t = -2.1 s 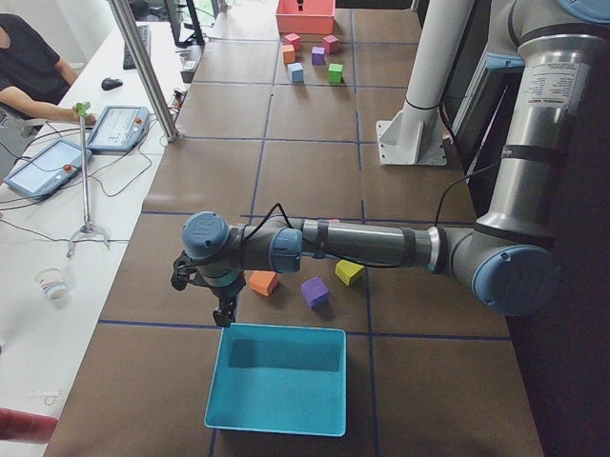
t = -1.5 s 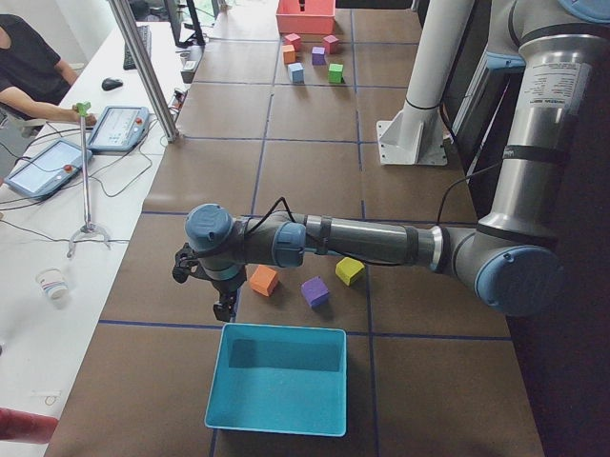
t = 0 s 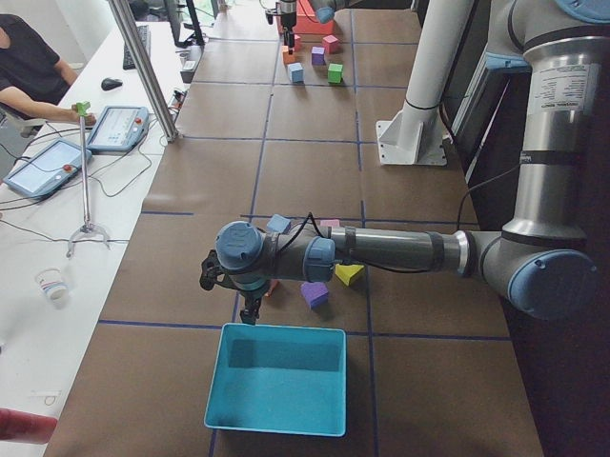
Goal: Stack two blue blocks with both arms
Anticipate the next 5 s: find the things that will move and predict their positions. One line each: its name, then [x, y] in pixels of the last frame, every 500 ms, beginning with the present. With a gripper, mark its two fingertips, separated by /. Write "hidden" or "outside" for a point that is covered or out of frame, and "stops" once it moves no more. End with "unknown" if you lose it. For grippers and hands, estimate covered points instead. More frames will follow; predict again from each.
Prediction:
light blue block: [295, 72] [295, 72] [295, 72] [295, 72] [293, 91] [291, 112] [291, 128] [295, 135] stops
robot's left gripper: [257, 316]/[266, 282] [257, 312]/[266, 278] [256, 309]/[265, 275] [255, 306]/[265, 272] [257, 305]/[267, 272] [261, 307]/[270, 274] [263, 308]/[272, 275] [266, 307]/[275, 274] [267, 308]/[276, 274] [264, 303]/[273, 270] [258, 252]/[272, 227]
robot's right gripper: [290, 54]/[286, 46] [294, 70]/[290, 60] [298, 80]/[294, 70] [298, 81]/[295, 74] [291, 95]/[290, 88] [287, 127]/[289, 119] [288, 138]/[292, 131] [294, 145]/[297, 137] [295, 147]/[299, 135] [293, 126]/[297, 115] [287, 79]/[292, 72]

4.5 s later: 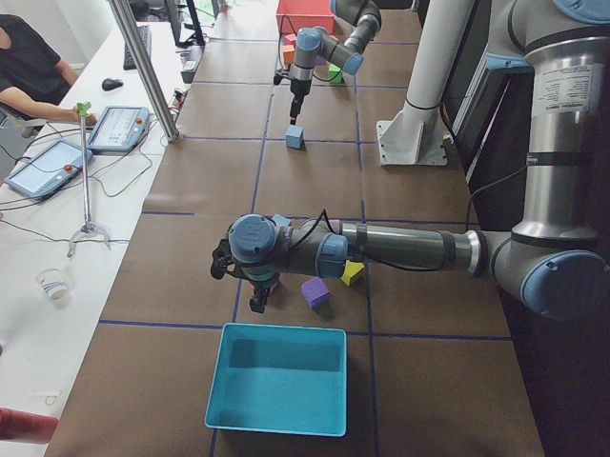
light blue block: [279, 228] [279, 228] [279, 228] [279, 228] [280, 228] [281, 229] [280, 205] [278, 167] [277, 133] [284, 125] [290, 125]
robot's left gripper: [264, 303]/[273, 270] [258, 252]/[272, 227] [263, 231]/[280, 212] [271, 233]/[287, 215] [275, 236]/[291, 219] [275, 240]/[291, 223] [278, 236]/[290, 223] [270, 179]/[276, 169] [276, 143]/[282, 133] [282, 135]/[288, 126] [288, 133]/[293, 126]
robot's right gripper: [293, 126]/[297, 115] [287, 79]/[292, 72] [284, 62]/[287, 55] [282, 63]/[286, 56] [282, 65]/[286, 57] [283, 66]/[286, 58] [284, 68]/[287, 59] [283, 65]/[286, 57] [279, 58]/[282, 50] stops

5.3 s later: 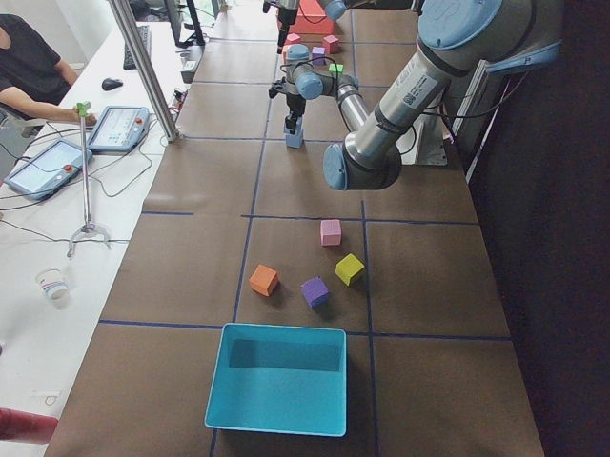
robot's left gripper: [292, 134]/[297, 127] [293, 135]/[298, 128] [295, 134]/[300, 127] [296, 134]/[301, 126] [296, 135]/[301, 127] [294, 134]/[303, 122] [288, 120]/[297, 107] [273, 120]/[283, 106] [256, 171]/[270, 154] [249, 242]/[265, 218] [263, 285]/[277, 255]
robot's right gripper: [279, 55]/[282, 45] [279, 55]/[282, 46] [279, 55]/[282, 46] [279, 55]/[282, 46] [279, 56]/[282, 46] [279, 56]/[282, 46] [279, 55]/[282, 46] [278, 53]/[281, 43] [277, 31]/[279, 23] [284, 9]/[284, 2] [293, 1]/outside

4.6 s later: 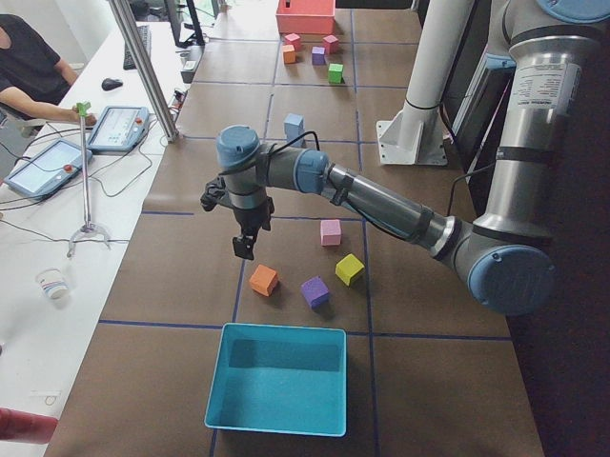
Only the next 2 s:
robot's left gripper: [251, 259]/[266, 232] [268, 292]/[281, 261] [273, 299]/[285, 268] [272, 302]/[282, 270] [269, 298]/[279, 266]

